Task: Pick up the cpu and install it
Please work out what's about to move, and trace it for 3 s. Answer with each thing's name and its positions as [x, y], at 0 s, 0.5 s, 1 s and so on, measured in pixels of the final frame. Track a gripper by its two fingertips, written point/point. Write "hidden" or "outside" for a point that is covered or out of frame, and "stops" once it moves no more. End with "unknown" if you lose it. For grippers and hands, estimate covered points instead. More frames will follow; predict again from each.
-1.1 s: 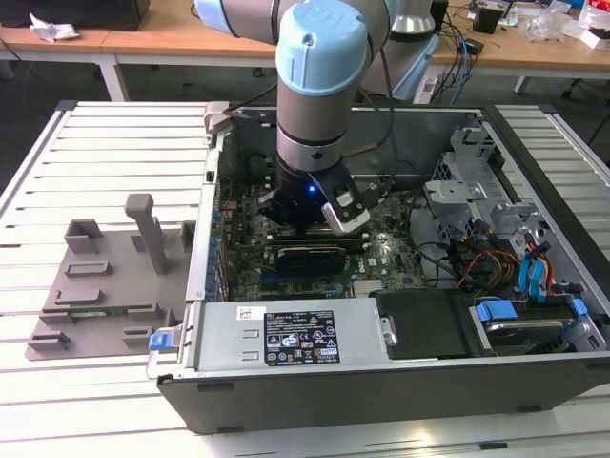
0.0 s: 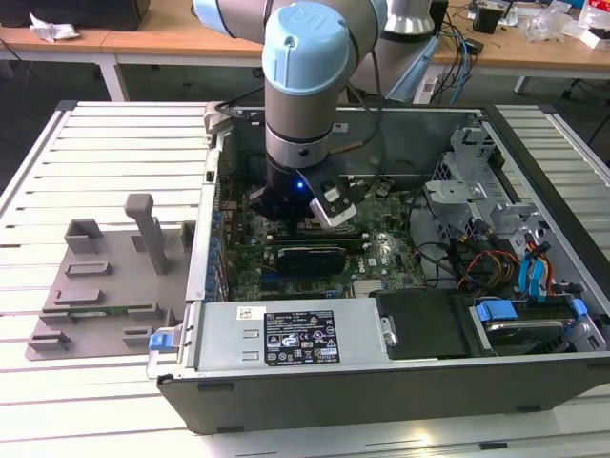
gripper: [292, 234]/[292, 234] [293, 231]/[293, 231] [303, 232]/[303, 232] [315, 232]/[314, 232] [321, 231]/[321, 231] [326, 227]/[326, 227] [326, 218]/[325, 218]

